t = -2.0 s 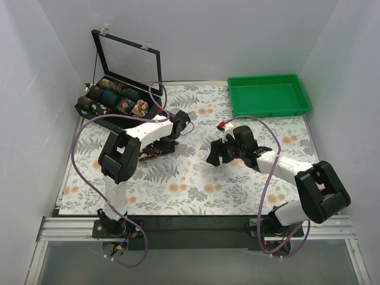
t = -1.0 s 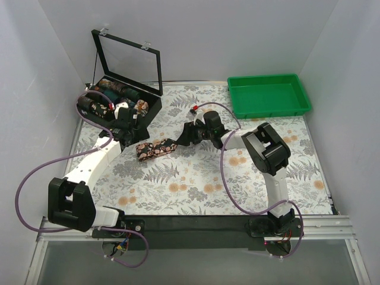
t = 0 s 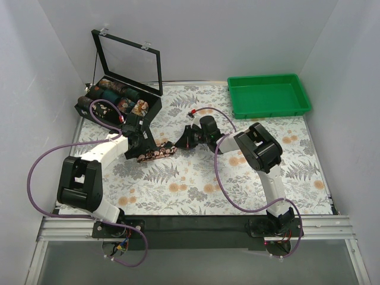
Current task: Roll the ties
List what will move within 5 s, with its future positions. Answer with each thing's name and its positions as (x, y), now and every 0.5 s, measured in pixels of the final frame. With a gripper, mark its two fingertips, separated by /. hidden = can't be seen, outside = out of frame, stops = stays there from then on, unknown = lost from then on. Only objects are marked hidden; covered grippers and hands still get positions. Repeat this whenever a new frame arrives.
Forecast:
dark floral tie: (156, 151) (161, 154) (165, 156) stops
robot's left gripper: (137, 156)/(154, 149) (138, 156)/(155, 149) (139, 154)/(157, 148) (145, 156)/(162, 151) (143, 145)/(161, 139) (136, 158)/(152, 149) (141, 156)/(156, 149) (142, 157)/(157, 150) (140, 156)/(155, 149) (140, 156)/(155, 149) (143, 159)/(158, 152)
robot's right gripper: (175, 145)/(176, 145) (182, 150)/(183, 150) (188, 151)/(189, 151) (190, 152)/(192, 152) (184, 144)/(191, 142) (162, 150)/(170, 147) (162, 153)/(167, 152) (166, 152)/(169, 152) (163, 152)/(171, 150) (158, 148)/(165, 147) (159, 151)/(167, 149)

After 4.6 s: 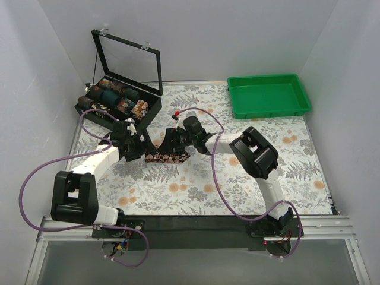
robot's left gripper: (140, 156)/(156, 149) (144, 160)/(158, 153) (145, 158)/(159, 151) (150, 156)/(163, 151) (155, 159)/(164, 155) (157, 160)/(163, 156) (151, 162)/(158, 159) (150, 163)/(157, 160) (150, 162)/(156, 159) (146, 162)/(153, 158) (146, 161)/(154, 159)
robot's right gripper: (158, 150)/(166, 149) (160, 151)/(167, 150) (161, 151)/(168, 149) (163, 151)/(169, 149) (163, 150)/(169, 148) (165, 150)/(172, 148) (190, 143)/(201, 139) (183, 152)/(190, 148) (181, 153)/(183, 152) (184, 157)/(185, 157) (187, 160)/(191, 158)

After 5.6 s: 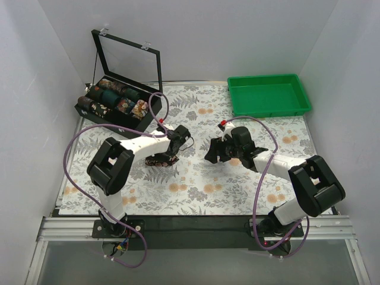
dark floral tie: (162, 159) (165, 160) (169, 160) (172, 160) (175, 159) (176, 155) stops
robot's left gripper: (146, 158)/(155, 159) (154, 159)/(165, 162) (159, 159)/(171, 162) (174, 160)/(187, 164) (179, 159)/(192, 163) (160, 144)/(178, 140) (155, 157)/(170, 150) (162, 158)/(174, 152) (164, 157)/(175, 152) (167, 156)/(177, 151) (169, 156)/(179, 151)
robot's right gripper: (205, 157)/(215, 154) (206, 155)/(217, 152) (210, 154)/(220, 151) (213, 156)/(223, 153) (213, 157)/(223, 154) (202, 150)/(210, 146) (183, 149)/(190, 147) (181, 152)/(186, 151) stops

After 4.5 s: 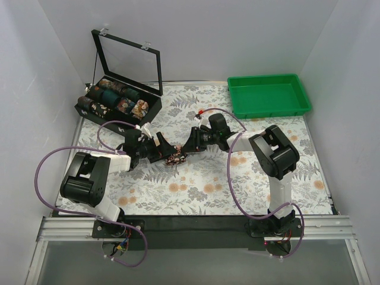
robot's left gripper: (167, 156)/(177, 151) (170, 156)/(179, 151) (173, 158)/(178, 155) (173, 159)/(178, 156) (165, 157)/(176, 151) (168, 145)/(184, 151) (167, 134)/(181, 140) (160, 142)/(167, 143) (162, 145)/(168, 146) (163, 146)/(169, 147) (158, 145)/(168, 146)
robot's right gripper: (181, 150)/(184, 151) (181, 150)/(184, 150) (181, 149)/(184, 150) (182, 151)/(188, 151) (190, 149)/(198, 146) (202, 162)/(214, 149) (198, 176)/(206, 167) (187, 174)/(191, 171) (183, 171)/(186, 169) (177, 165)/(180, 164) (179, 167)/(183, 166)

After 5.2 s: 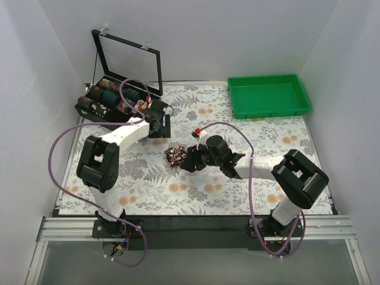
robot's left gripper: (147, 137)/(164, 136) (144, 151)/(163, 144) (159, 160)/(175, 152) (164, 162)/(178, 153) (167, 162)/(181, 154) (168, 162)/(181, 154) (170, 161)/(183, 153) (172, 161)/(184, 154) (173, 162)/(183, 156) stops
robot's right gripper: (181, 166)/(187, 162) (183, 144)/(189, 141) (182, 149)/(189, 147) (182, 151)/(187, 150) stops

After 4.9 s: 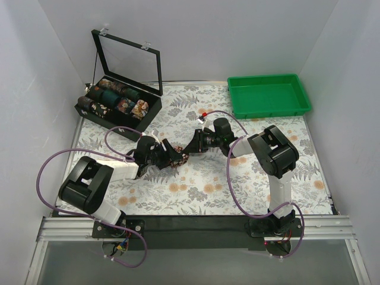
dark floral tie: (178, 157) (178, 157) (178, 154) (169, 127) (144, 120) (119, 114) (115, 116) (115, 118) stops
robot's left gripper: (175, 162)/(183, 157) (176, 163)/(181, 159) (175, 160)/(181, 157) (168, 135)/(174, 132) (132, 105)/(138, 100) (113, 114)/(118, 109) (114, 122)/(118, 117) (110, 121)/(115, 115) (113, 122)/(121, 116) (115, 122)/(120, 117) (118, 124)/(123, 119)
robot's right gripper: (183, 151)/(185, 150) (183, 153)/(187, 152) (202, 141)/(208, 139) (213, 159)/(225, 155) (220, 165)/(235, 159) (223, 168)/(238, 161) stops

